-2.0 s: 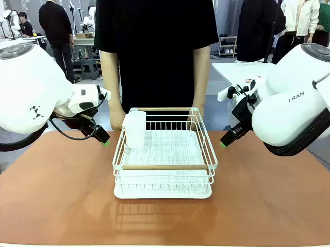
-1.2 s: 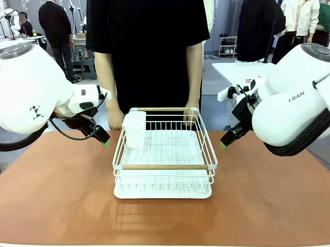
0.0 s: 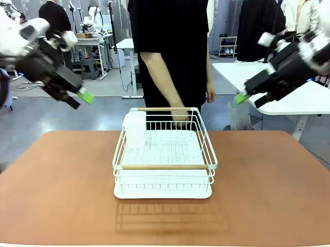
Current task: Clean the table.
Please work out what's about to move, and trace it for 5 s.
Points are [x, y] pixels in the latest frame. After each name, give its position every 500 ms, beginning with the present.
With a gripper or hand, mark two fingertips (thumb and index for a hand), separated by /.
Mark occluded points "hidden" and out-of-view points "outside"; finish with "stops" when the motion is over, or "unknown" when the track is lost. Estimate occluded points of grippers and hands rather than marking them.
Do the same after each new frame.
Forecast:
pink lint roller: [259, 80] [259, 80] [259, 80] [259, 80] [259, 80] [259, 80] [259, 80] [259, 80] [264, 71] [260, 60] [229, 87]
hand on the left: [188, 122]/[184, 128] [139, 119]/[135, 123] [120, 123]/[117, 127] [130, 120]/[126, 123] [127, 122]/[123, 126] [150, 121]/[146, 125] [179, 119]/[175, 123] [193, 116]/[189, 120] [190, 116]/[186, 119] [177, 117]/[174, 121] [125, 123]/[121, 127]
hand on the right: [207, 99]/[209, 102] [201, 111]/[204, 116] [178, 122]/[182, 126] [195, 120]/[199, 124] [188, 122]/[192, 126] [210, 104]/[214, 107] [238, 82]/[243, 83] [252, 77]/[260, 77] [262, 69]/[271, 67] [256, 61]/[266, 60] [233, 84]/[241, 86]
robot's left gripper: [92, 102]/[80, 107] [11, 92]/[11, 110] outside outside outside stops
robot's right gripper: [256, 105]/[239, 99] [313, 112]/[309, 89] outside outside stops

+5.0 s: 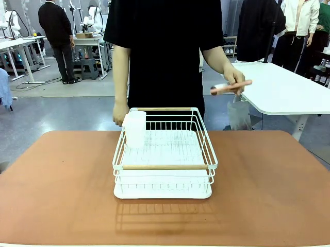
pink lint roller: [229, 87] [251, 88] [253, 87] [255, 87] [257, 85] [256, 85] [256, 84] [258, 83] [260, 82] [262, 80] [263, 80]
hand on the left: [125, 123]/[121, 127] [148, 116]/[144, 120] [143, 116]/[138, 121] [138, 117]/[133, 121] [134, 117]/[129, 122] [132, 118]/[126, 122] [131, 118]/[126, 122] [132, 118]/[127, 122] stops
hand on the right: [233, 84]/[241, 86] [255, 84]/[266, 86] [256, 84]/[267, 86] [256, 83]/[268, 85] [257, 82]/[270, 84] [256, 80]/[269, 82] [257, 80]/[270, 82] [258, 79]/[271, 81] [260, 79]/[273, 81] [263, 76]/[275, 79] [264, 76]/[276, 79]
robot's right gripper: outside outside outside outside/[328, 74] [314, 92]/[302, 60] [316, 91]/[304, 59] [305, 87]/[292, 58] [293, 92]/[278, 65] [286, 89]/[273, 63] [275, 76]/[272, 69] [273, 74]/[273, 73]

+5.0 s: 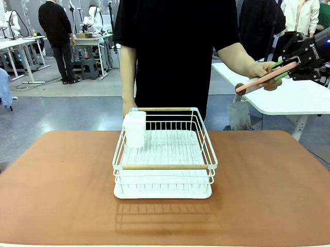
white wire dish rack: [164, 154] [164, 154] [164, 154] [164, 154] [164, 154] [163, 144] [158, 120] [154, 95] [164, 86] [168, 83] [167, 84]
pink lint roller: [263, 80] [263, 79] [263, 79] [263, 79] [263, 79] [263, 79] [263, 79] [263, 79] [261, 90] [250, 113] [242, 130]
hand on the left: [134, 118]/[129, 122] [134, 118]/[129, 122] [133, 119]/[128, 123] [131, 122]/[126, 127] [126, 128]/[121, 135] [123, 125]/[119, 133] [125, 107]/[122, 115] [127, 90]/[125, 96] [138, 78]/[135, 86] stops
hand on the right: [264, 76]/[276, 79] [265, 76]/[276, 79] [233, 103]/[243, 105] [212, 121]/[220, 124] [207, 128]/[213, 134] [201, 124]/[206, 132] [194, 104]/[199, 113] [186, 84]/[192, 93] [191, 80]/[198, 86] stops
robot's right gripper: [273, 74]/[273, 73] [275, 76]/[273, 71] [276, 77]/[273, 71] [275, 77]/[273, 71] [275, 77]/[273, 71] [275, 77]/[273, 71] [275, 77]/[273, 71] [275, 77]/[273, 71] [273, 85]/[270, 80] [257, 106]/[252, 103] [253, 122]/[249, 119]

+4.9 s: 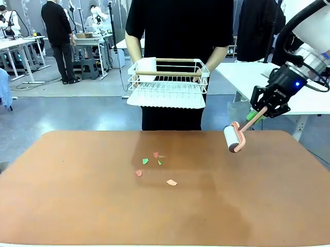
white wire dish rack: [168, 83] [163, 84] [162, 84] [161, 84] [159, 83] stops
pink lint roller: [242, 131] [242, 127] [236, 132] [229, 138] [226, 145] [223, 149] [220, 152] [208, 152] [189, 152] [171, 151] [158, 151]
large green paper scrap: [145, 161] [145, 161] [145, 161] [145, 161] [145, 161] [145, 161] [145, 161] [145, 161] [145, 161] [145, 161] [139, 158]
hand on the left: [140, 78]/[137, 87] [137, 78]/[134, 87] [136, 78]/[134, 87] [136, 77]/[134, 86] [135, 77]/[133, 85] [134, 77]/[132, 85] [134, 77]/[131, 85] [133, 77]/[131, 85] stops
hand on the right: [194, 80]/[201, 86] [190, 80]/[196, 85] [188, 78]/[194, 84] [187, 76]/[192, 83] [185, 75]/[190, 82] [183, 76]/[188, 82] stops
robot's right gripper: [253, 122]/[249, 119] [253, 118]/[248, 115] [245, 121]/[241, 118] [238, 128]/[234, 126] [236, 137]/[231, 135] [236, 142]/[231, 139] [233, 145]/[228, 142] [216, 146]/[212, 143] [198, 146]/[194, 143] [182, 146]/[178, 143] [163, 145]/[159, 143]

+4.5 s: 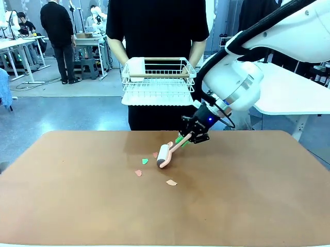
pink lint roller: [171, 151] [158, 151] [145, 151] [135, 151] [136, 148] [149, 139] [190, 141] [228, 144] [242, 148] [242, 148] [241, 151]
large green paper scrap: [145, 161] [139, 158] [133, 156] [128, 154] [130, 152] [144, 144] [185, 146] [223, 149] [235, 152] [235, 152] [234, 156]
red paper scrap: [156, 155] hidden hidden hidden hidden [137, 137] [176, 138] [212, 141] [225, 144] [225, 144] [224, 148]
hand on the left: [133, 76]/[130, 84] [132, 76]/[129, 84] [131, 75]/[128, 84] [130, 75]/[127, 83] [127, 74]/[124, 82] [127, 74]/[124, 82] [126, 75]/[123, 83] [125, 75]/[122, 83] [126, 75]/[123, 84] [127, 75]/[124, 84] [128, 75]/[125, 84]
hand on the right: [182, 74]/[188, 81] [182, 74]/[187, 81] [181, 73]/[187, 81] [181, 73]/[187, 80] [178, 72]/[184, 79] [177, 72]/[182, 80] [176, 72]/[181, 80] [175, 72]/[180, 80] [176, 72]/[181, 80] stops
robot's right gripper: [182, 146]/[178, 143] [163, 145]/[159, 143] [148, 145]/[144, 143] [144, 145]/[140, 143] [144, 144]/[140, 141] [154, 128]/[149, 126] [199, 127]/[195, 125] [241, 136]/[236, 133] [254, 138]/[249, 135] [254, 139]/[249, 136] [251, 144]/[247, 141]

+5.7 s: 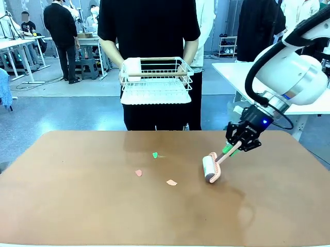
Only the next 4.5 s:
white wire dish rack: [156, 81] [156, 82] [157, 82] [155, 83] [154, 83] [152, 83] [156, 83] [161, 83] [166, 82] [169, 82]
pink lint roller: [219, 163] [196, 164] [173, 166] [155, 167] [142, 168] [128, 169] [141, 161] [160, 150] [180, 140] [207, 137]
red paper scrap: [139, 173] [139, 173] [139, 173] [139, 173] [131, 169] [123, 165] [136, 157] [155, 148] [173, 139] [200, 137]
hand on the left: [128, 76]/[124, 84] [128, 76]/[124, 85] [127, 77]/[124, 85] [126, 78]/[122, 86] [124, 77]/[120, 86] [122, 77]/[118, 86] [126, 77]/[123, 85] [132, 77]/[129, 85] [138, 76]/[136, 84] [142, 76]/[140, 84]
hand on the right: [178, 72]/[184, 81] [178, 73]/[184, 81] [178, 73]/[184, 82] [177, 74]/[183, 83] [175, 74]/[181, 83] [174, 74]/[180, 83] [178, 74]/[184, 82] [183, 73]/[189, 82] [188, 73]/[194, 81] [191, 73]/[197, 81]
robot's right gripper: [231, 156]/[226, 153] [206, 155]/[201, 153] [183, 159]/[179, 156] [167, 160]/[163, 157] [151, 161]/[146, 159] [138, 163]/[133, 161] [135, 162]/[130, 159] [149, 151]/[144, 149] [184, 130]/[179, 127] [222, 127]/[217, 124]

